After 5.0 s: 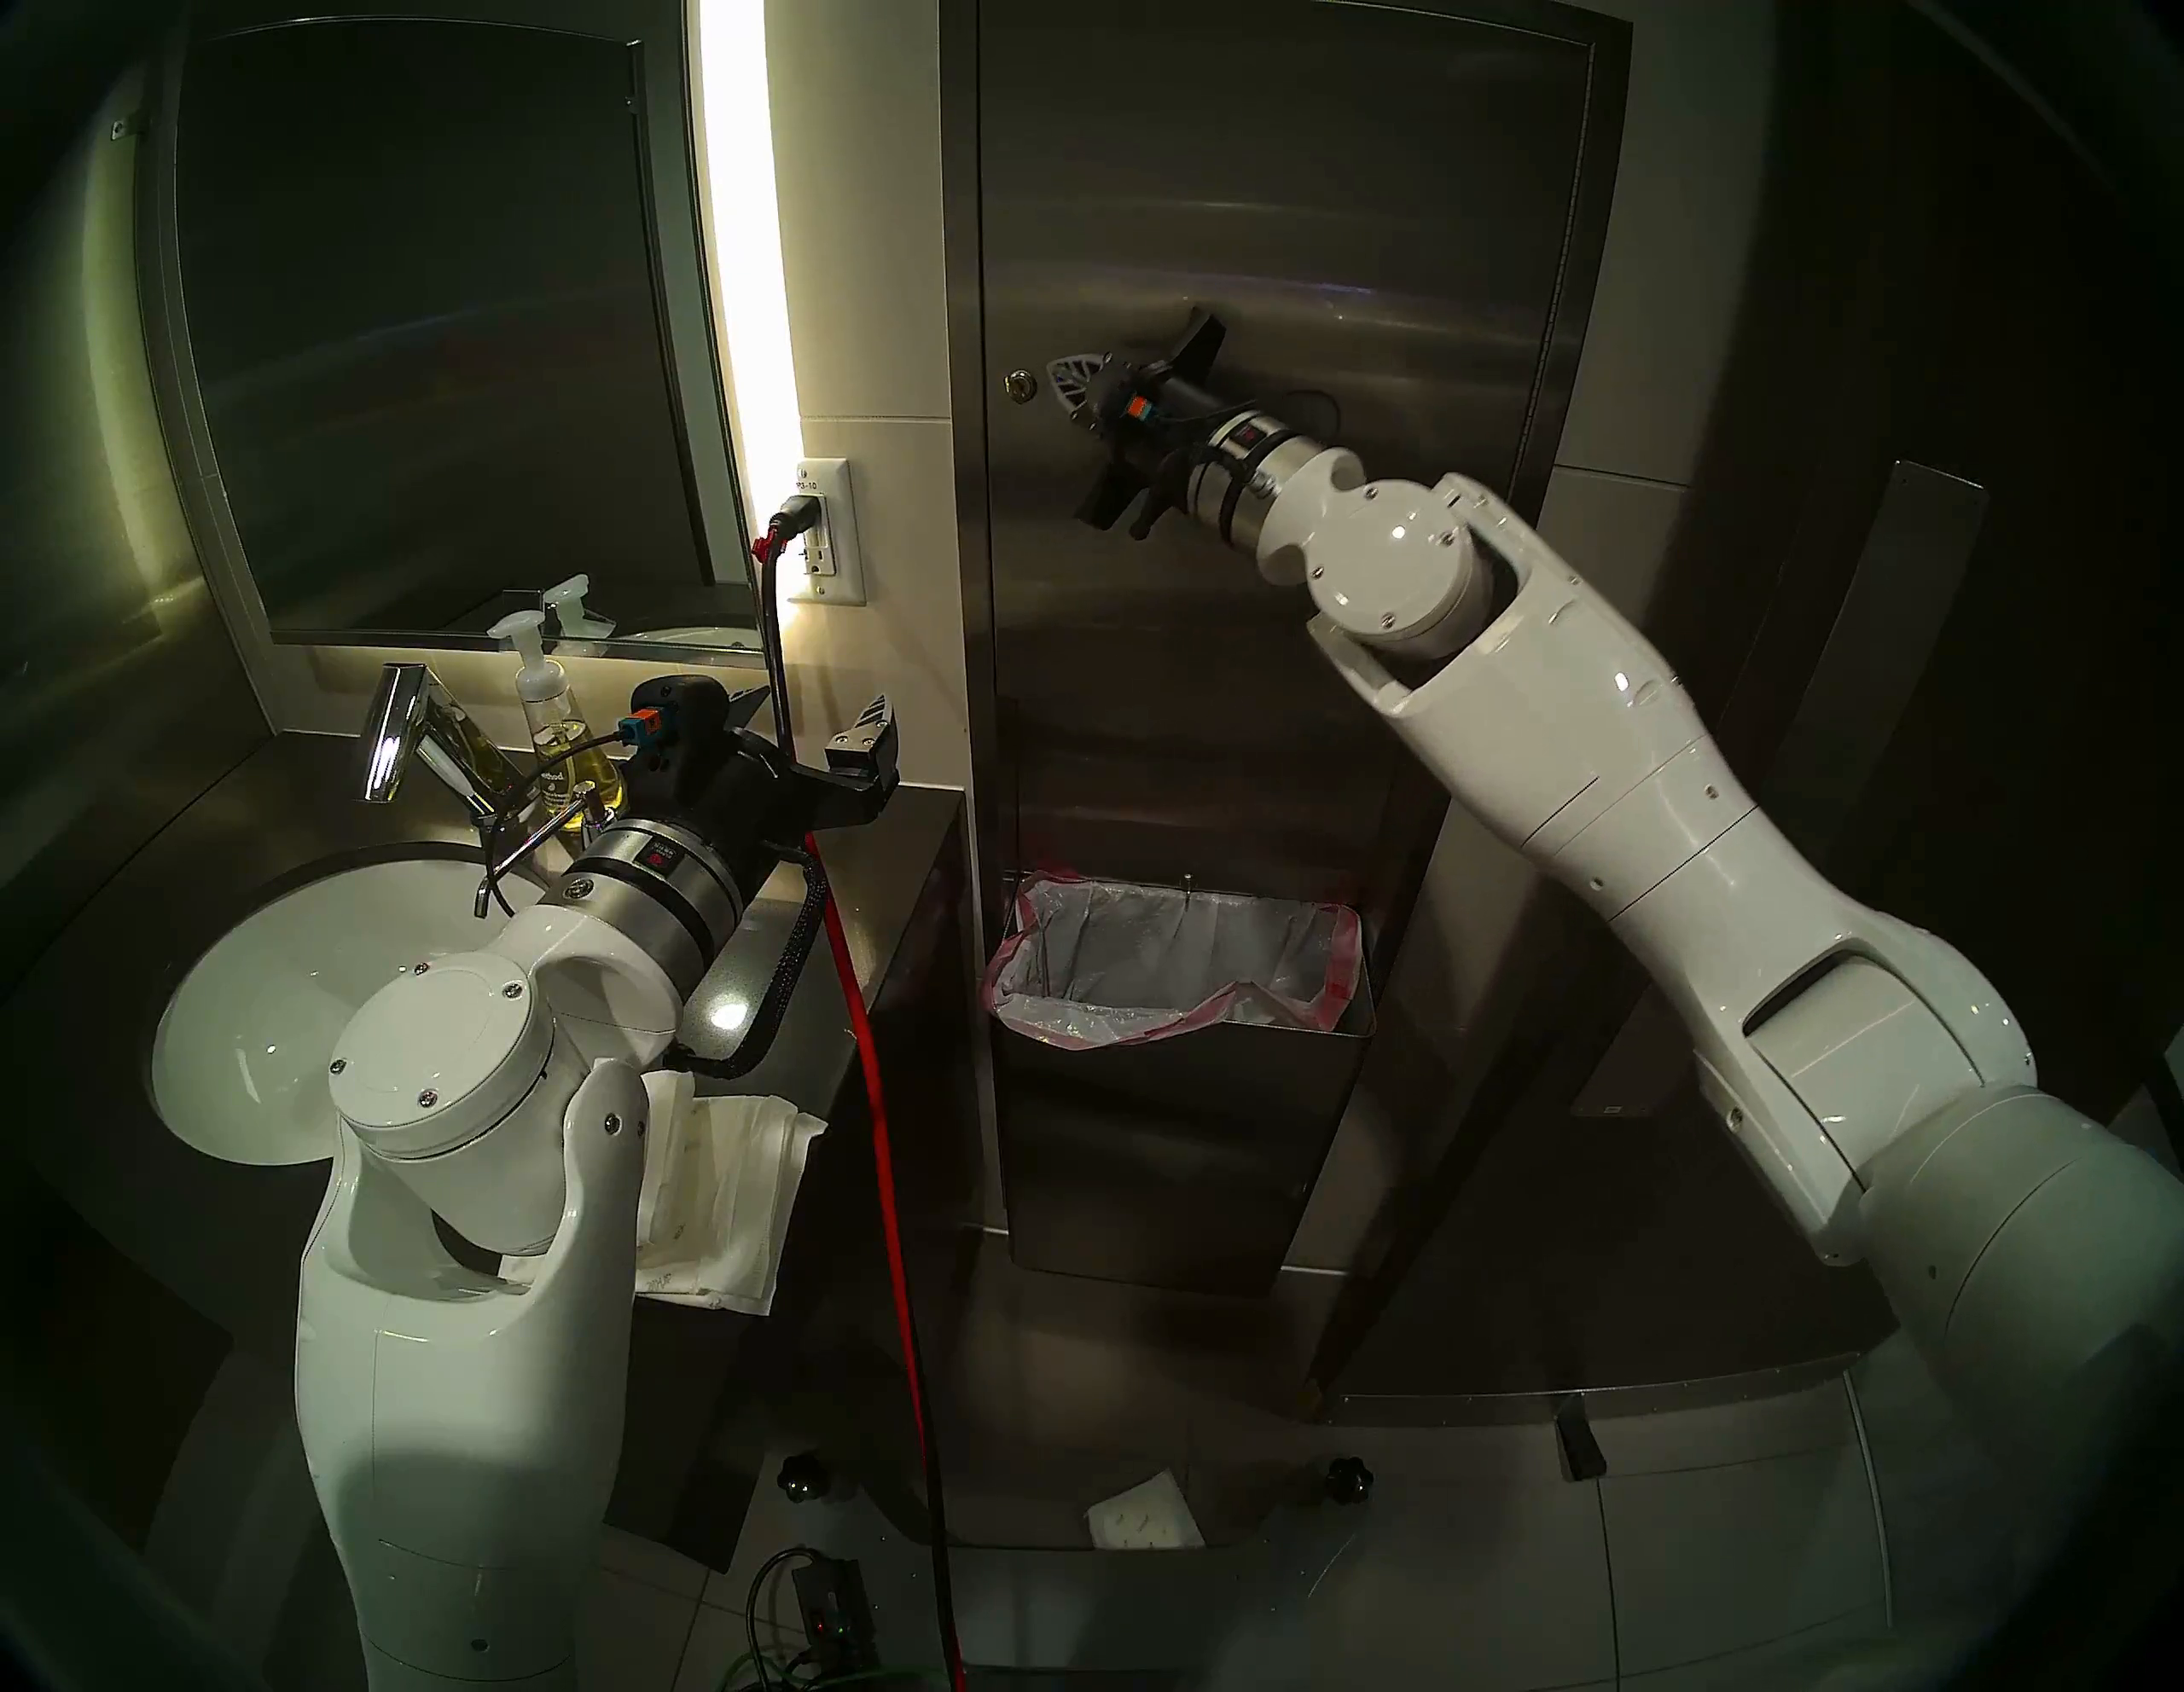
robot's right gripper: (1098, 373)/(1096, 376) (1145, 265)/(1088, 376) (1123, 351)/(1065, 457) (1117, 341)/(1056, 447) (1109, 314)/(1047, 420) (1115, 312)/(1057, 412) (1093, 340)/(1056, 407) (1152, 311)/(1106, 386) (1155, 315)/(1091, 421) (1130, 347)/(1070, 452) (1124, 314)/(1060, 421)

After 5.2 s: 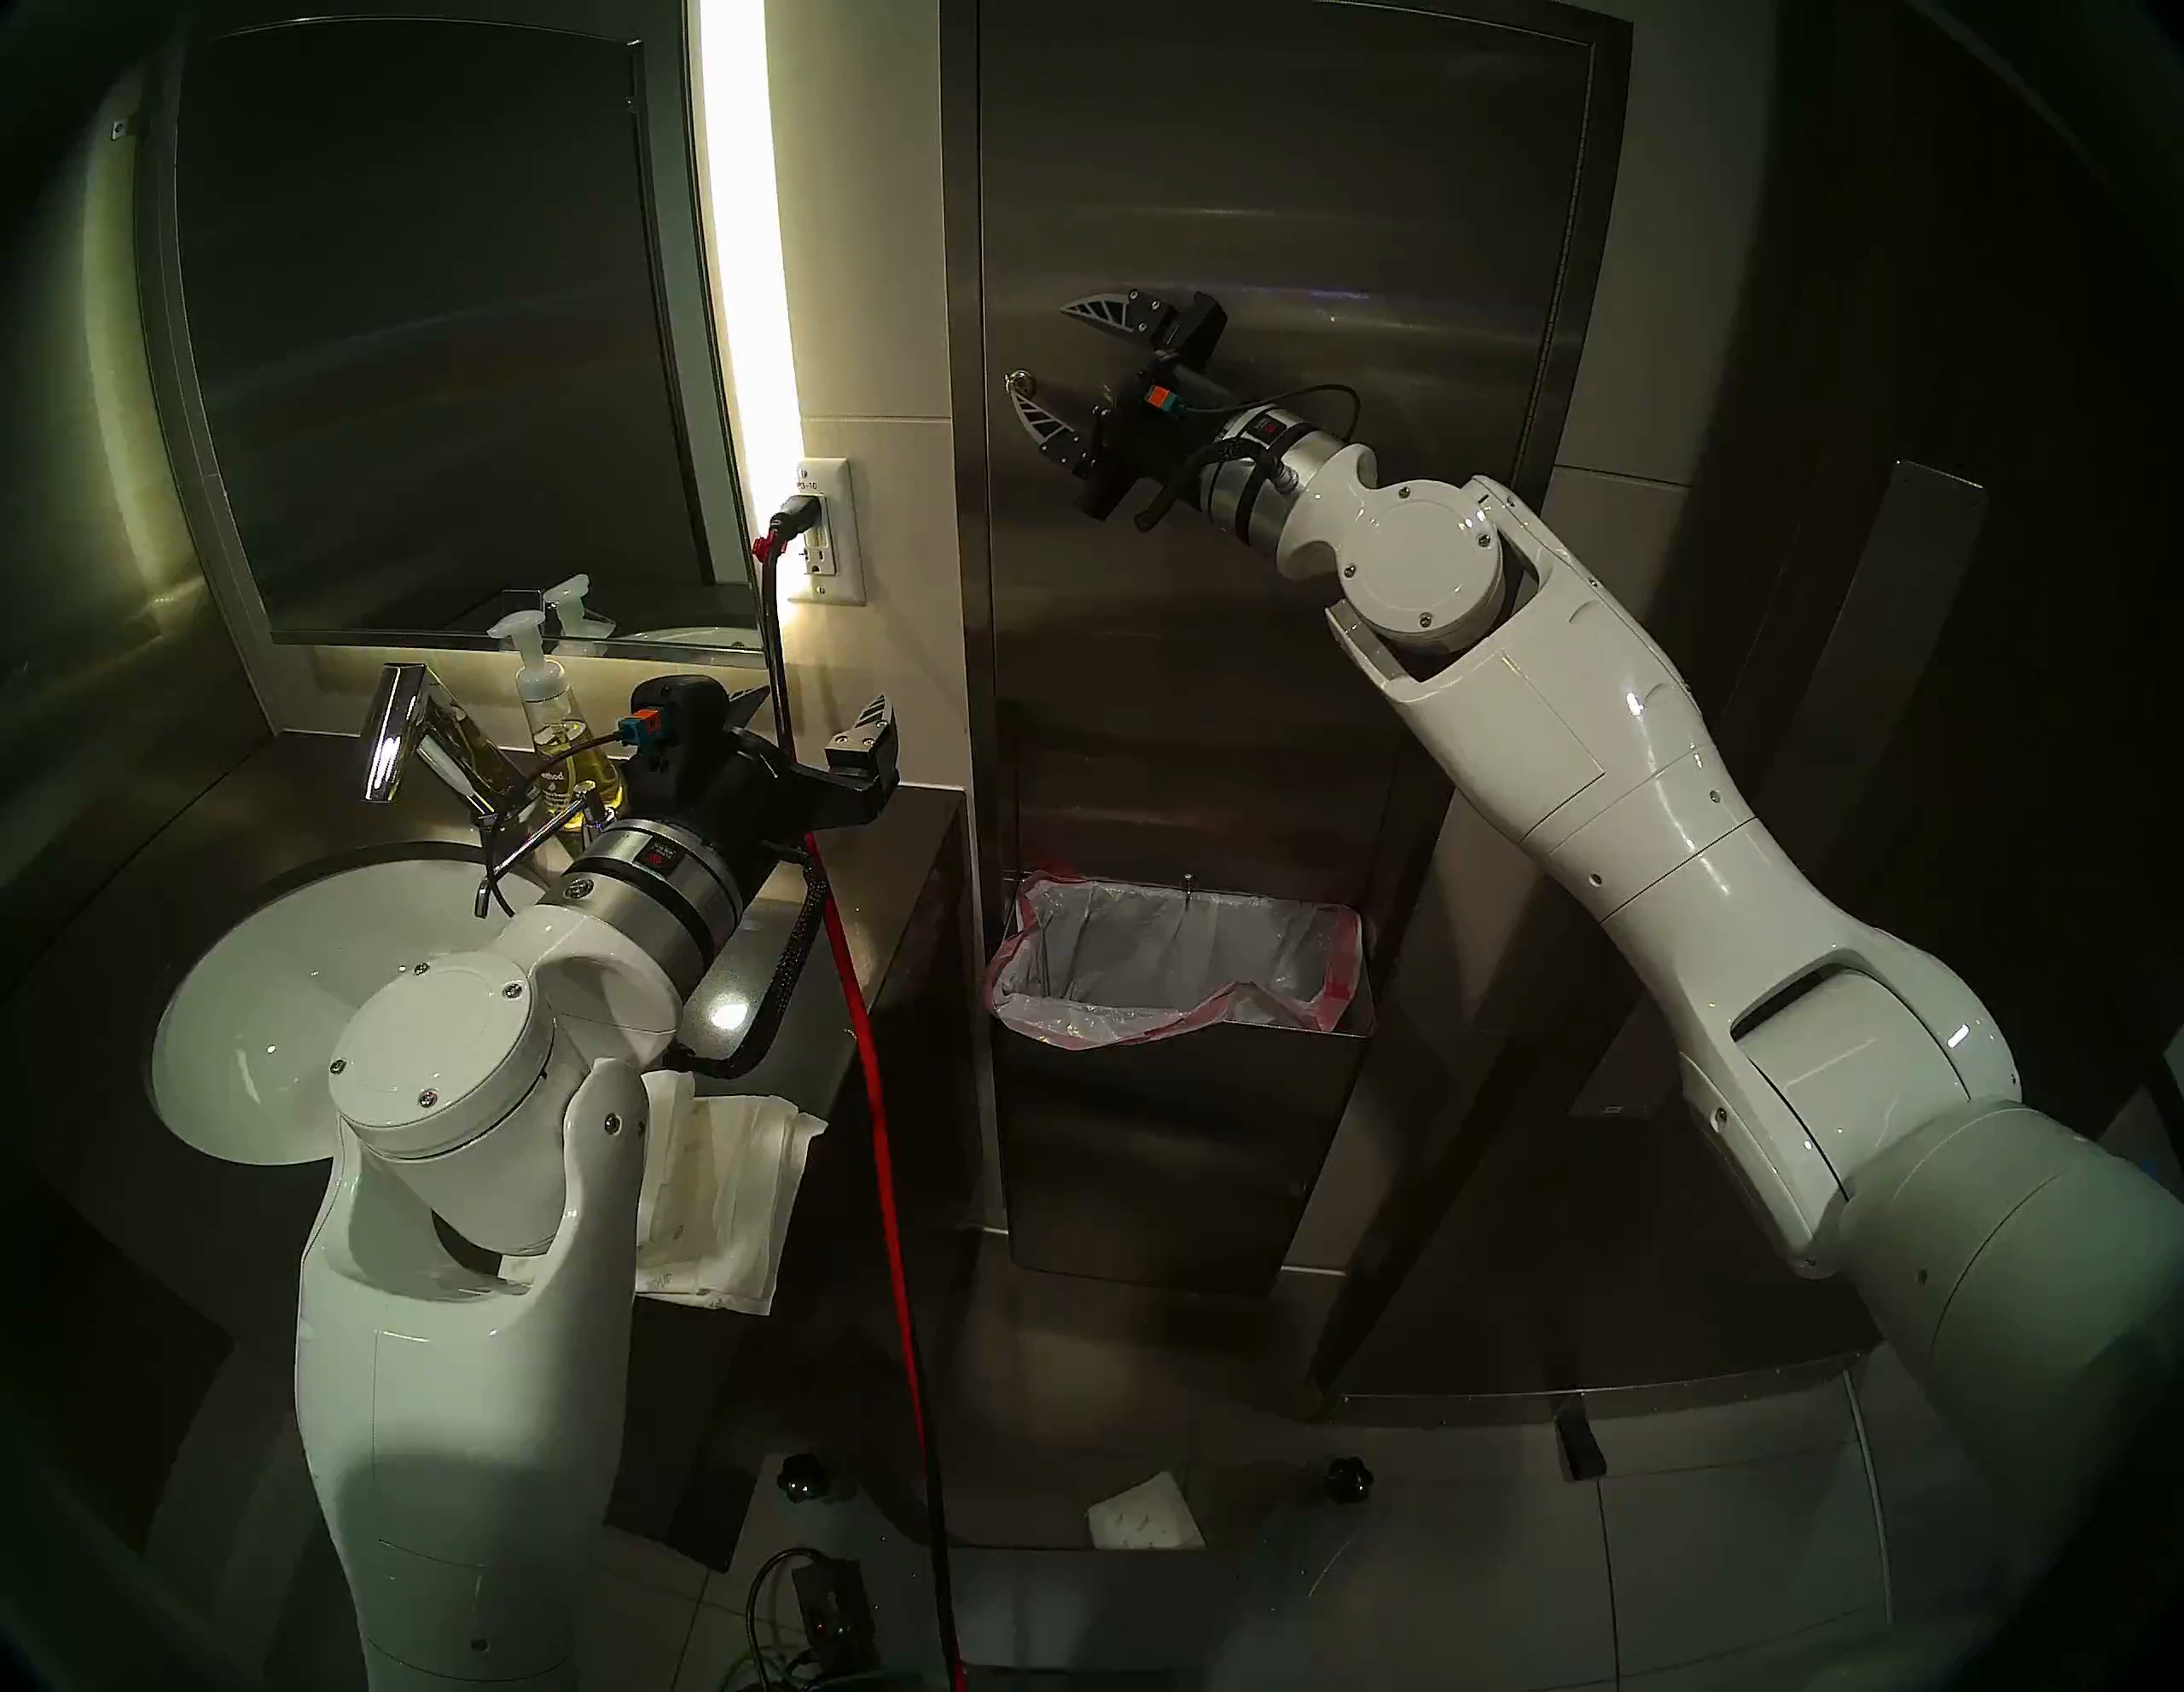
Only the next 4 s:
robot's right gripper: (1116, 314)/(1053, 422) (1138, 311)/(1083, 402) (1177, 258)/(1107, 362) (1188, 295)/(1100, 395) (1166, 479)/(1077, 574) (1159, 671)/(1066, 758) (1258, 708)/(1141, 779) (1350, 725)/(1207, 778) (1444, 766)/(1279, 791)

